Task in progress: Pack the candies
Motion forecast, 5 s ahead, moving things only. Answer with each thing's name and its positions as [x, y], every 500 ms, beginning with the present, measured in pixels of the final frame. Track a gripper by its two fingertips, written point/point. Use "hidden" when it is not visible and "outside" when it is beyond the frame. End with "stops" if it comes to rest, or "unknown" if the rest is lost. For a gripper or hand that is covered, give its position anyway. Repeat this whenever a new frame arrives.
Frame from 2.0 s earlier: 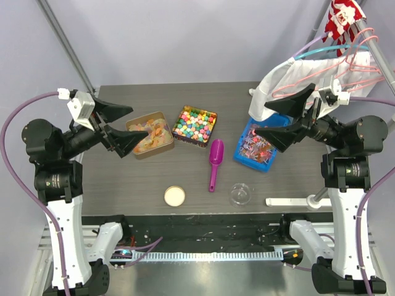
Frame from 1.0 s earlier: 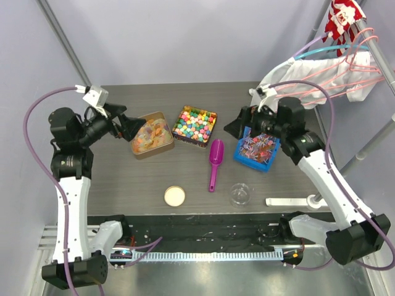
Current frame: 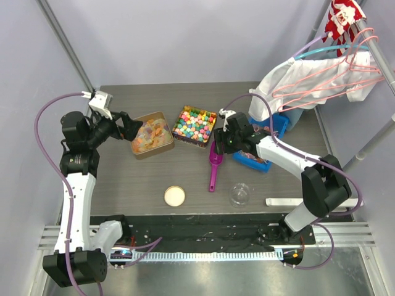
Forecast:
magenta plastic scoop: [215, 165] [215, 165] [214, 165] [212, 166] [209, 159] [204, 153] hidden hidden hidden hidden hidden
clear round jar: [239, 195] [239, 195] [241, 195] [254, 200] stops
robot's left gripper: [122, 114]/[142, 121] [122, 115]/[142, 122] [123, 115]/[142, 122] [125, 116]/[144, 123] [139, 121]/[153, 129] [158, 129]/[167, 137] [168, 135]/[176, 142] [175, 141]/[179, 147] [177, 143]/[177, 144] stops
robot's right gripper: [215, 151]/[226, 148] [215, 154]/[225, 152] [214, 162]/[222, 160] [216, 159]/[216, 159] [208, 147]/[208, 147] [204, 140]/[204, 140] [197, 143]/[197, 143] [192, 140]/[192, 140] [189, 139]/[189, 139] [185, 146]/[189, 133] [207, 157]/[210, 142]

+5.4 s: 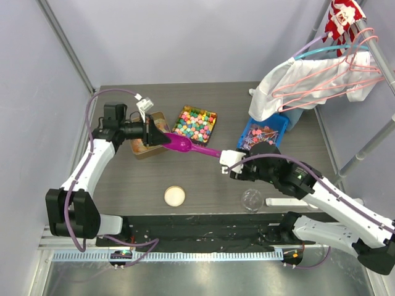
magenta plastic scoop: [191, 146] [179, 132] [178, 130] [177, 130] [177, 131] [177, 131] [177, 132] stops
clear round jar: [252, 200] [252, 200] [252, 200] [238, 191] [226, 183] stops
robot's left gripper: [170, 140]/[171, 140] [159, 129]/[159, 130] [157, 128]/[158, 129] [157, 128]/[157, 128] [157, 129]/[157, 129] [157, 128]/[158, 129] [156, 129]/[157, 130] [156, 130]/[157, 130] [158, 131]/[159, 131] stops
robot's right gripper: [239, 169]/[241, 157] [251, 188]/[251, 186] [249, 196]/[249, 196] [234, 186]/[234, 186] [211, 170]/[211, 170] [203, 121]/[203, 121] [205, 110]/[205, 110] [203, 123]/[207, 119] [191, 147]/[198, 127] [185, 145]/[188, 133] [183, 144]/[185, 132]

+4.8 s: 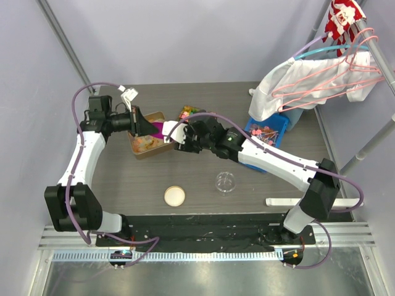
robot's left gripper: [159, 130]/[159, 130] [161, 132]/[162, 133] [162, 133]/[163, 133] [163, 136]/[166, 136] [167, 137]/[168, 137] [170, 140]/[170, 140] [171, 138]/[170, 138] stops

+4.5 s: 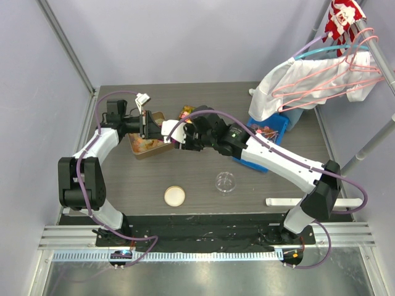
magenta plastic scoop: [183, 137] hidden hidden hidden hidden [196, 139] [209, 141] [219, 141] stops
robot's left gripper: [170, 136]/[170, 136] [169, 136]/[169, 136] [169, 135]/[169, 135] [168, 135]/[168, 135] [159, 125]/[159, 125] [143, 112]/[152, 115] [127, 111]/[141, 118] [128, 116]/[138, 125] [133, 111]/[139, 119] [137, 116]/[140, 120] [138, 125]/[138, 125]
robot's right gripper: [184, 143]/[185, 133] [182, 140]/[183, 131] [181, 140]/[183, 130] [182, 138]/[183, 132] [183, 145]/[184, 139] [200, 143]/[201, 137] [213, 144]/[214, 138] [222, 143]/[223, 137] [222, 144]/[223, 138] stops

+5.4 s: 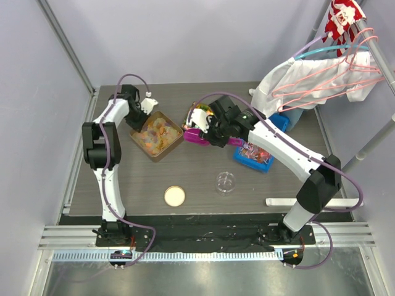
magenta plastic scoop: [212, 139] [207, 137] [200, 136] [192, 136] [187, 135] hidden hidden hidden hidden hidden [173, 147]
robot's right gripper: [212, 143]/[214, 138] [209, 144]/[211, 139] [191, 132]/[193, 127] [190, 141]/[192, 135] [189, 140]/[190, 135] [187, 141]/[188, 136] [189, 138]/[190, 133] [182, 145]/[181, 140] [175, 147]/[175, 142] [169, 151]/[170, 145] [175, 150]/[176, 145]

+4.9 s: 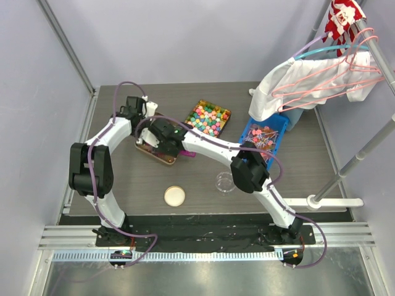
magenta plastic scoop: [172, 149] [184, 133] [202, 135] [231, 158] [245, 169] [254, 177] [246, 175] [238, 171] [226, 162] [223, 159] hidden
clear round jar: [225, 183] [225, 183] [225, 183] [225, 183] [225, 183] [225, 183] [224, 183] [219, 179] [209, 168] [207, 165] [207, 165]
tan tin of gummy candies: [162, 139] [162, 139] [160, 139] [158, 139] [157, 140] [156, 141] stops
robot's left gripper: [142, 137]/[143, 137] [143, 137]/[143, 137] [140, 138]/[140, 138] [138, 138]/[138, 138] [136, 139]/[136, 139] [136, 141]/[136, 141] stops
robot's right gripper: [173, 152]/[174, 147] [186, 136]/[189, 131] [204, 139]/[206, 134] [236, 163]/[237, 157] [253, 177]/[254, 171] [258, 181]/[259, 176] [251, 178]/[251, 173] [243, 174]/[243, 169] [229, 163]/[229, 157] [235, 161]/[234, 155] [239, 157]/[237, 151]

